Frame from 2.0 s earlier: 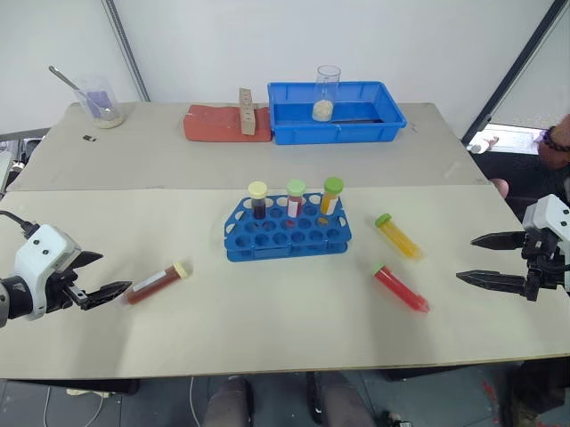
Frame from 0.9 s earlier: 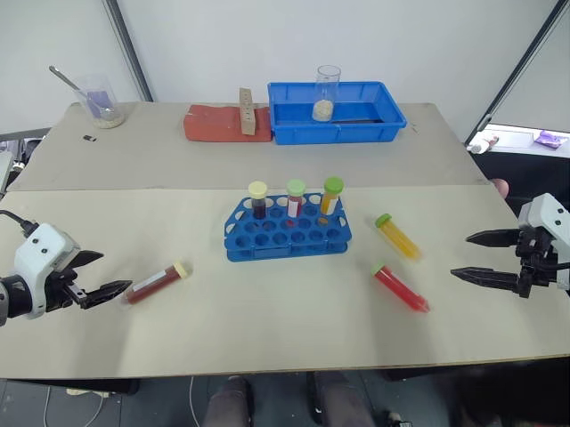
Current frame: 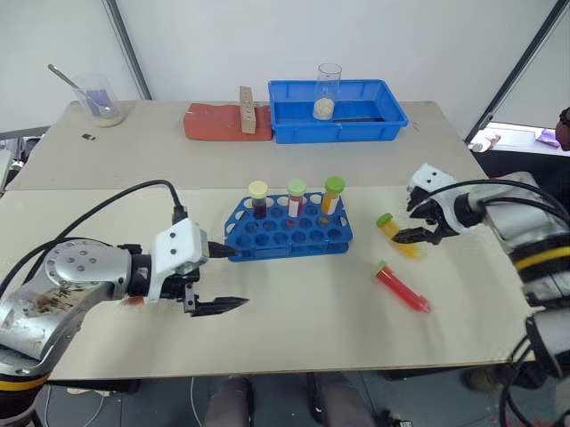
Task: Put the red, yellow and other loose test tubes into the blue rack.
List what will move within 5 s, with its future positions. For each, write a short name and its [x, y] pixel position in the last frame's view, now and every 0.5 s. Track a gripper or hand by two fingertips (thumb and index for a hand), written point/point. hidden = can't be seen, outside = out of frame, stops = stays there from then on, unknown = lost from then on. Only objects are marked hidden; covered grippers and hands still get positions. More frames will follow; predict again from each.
yellow test tube with green cap: [399, 238] [402, 235] [406, 217] [410, 199] [377, 200] [337, 206] [333, 206] [338, 214] [338, 225] stops
red test tube with light green cap: [401, 288] [401, 288] [401, 288] [401, 288] [401, 288] [401, 288] [401, 288] [401, 288] [401, 288] [401, 288] [366, 265]
left gripper: [240, 253]/[249, 300] [260, 256]/[267, 304] [267, 242]/[274, 291] [273, 229]/[281, 278] [268, 221]/[277, 269] [259, 223]/[270, 268] [262, 222]/[273, 266] [265, 220]/[277, 263] [266, 228]/[278, 273] [281, 272]/[279, 328] [266, 262]/[270, 314]
right gripper: [409, 216]/[391, 238] [388, 207]/[388, 238] [399, 196]/[392, 219] [409, 184]/[395, 201] [382, 189]/[364, 202] [344, 194]/[326, 202] [339, 197]/[321, 203] [349, 206]/[327, 210] [382, 227]/[355, 249] [390, 270]/[374, 291] [360, 250]/[343, 269]
human hand: outside outside outside outside outside outside outside outside outside [563, 142]/[553, 141] [538, 152]/[524, 159]

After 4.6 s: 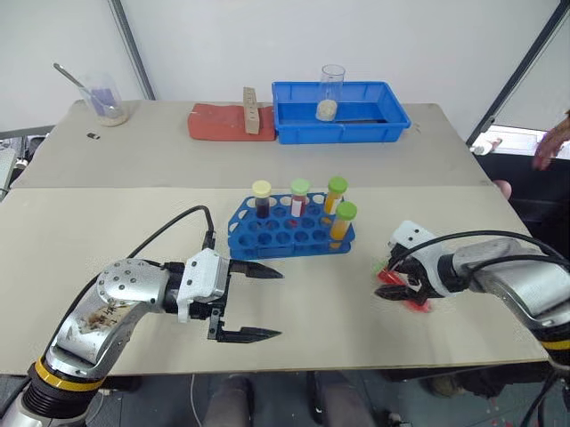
red test tube with light green cap: [401, 288] [357, 259] [313, 230] [303, 217] [301, 216] [301, 226] [302, 226] [303, 226] [307, 226] stops
brown test tube with cream cap: hidden hidden [156, 284] [156, 284] [156, 284] [156, 284] [156, 284] [157, 283] [169, 273] [207, 239] [242, 227]
left gripper: [284, 277]/[282, 333] [261, 258]/[266, 309] [238, 240]/[250, 285] [235, 233]/[248, 277] [237, 233]/[251, 275] [228, 233]/[242, 273] [181, 245]/[191, 283] [159, 261]/[168, 293] [177, 257]/[184, 279] [215, 226]/[224, 242] [246, 213]/[257, 227]
right gripper: [387, 268]/[374, 292] [353, 246]/[336, 263] [318, 223]/[297, 235] [310, 211]/[289, 219] [309, 210]/[289, 216] [310, 218]/[286, 229] [299, 246]/[287, 279] [294, 267]/[289, 314] [296, 275]/[293, 323] [317, 270]/[312, 315] [334, 265]/[325, 309]
human hand: [547, 163]/[534, 167] [536, 149]/[522, 157] [525, 136]/[509, 146] outside outside outside outside outside [547, 139]/[526, 149] outside outside

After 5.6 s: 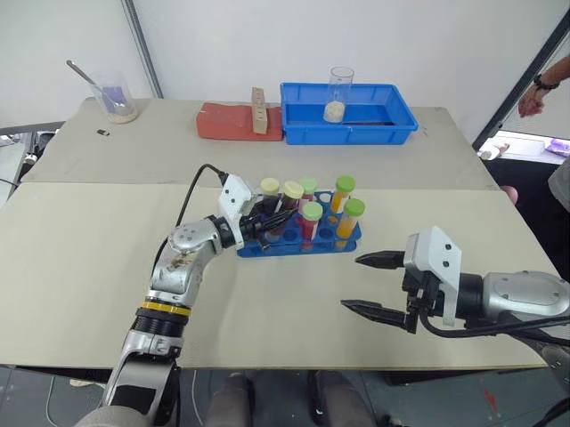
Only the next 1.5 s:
brown test tube with cream cap: [283, 212] [277, 218] [271, 225] [269, 228]
left gripper: [283, 198]/[297, 210] [266, 203]/[285, 221] [247, 208]/[271, 234] [224, 209]/[250, 239]
right gripper: [354, 260]/[340, 302] [361, 247]/[343, 286] [367, 234]/[346, 269] [379, 222]/[357, 257]

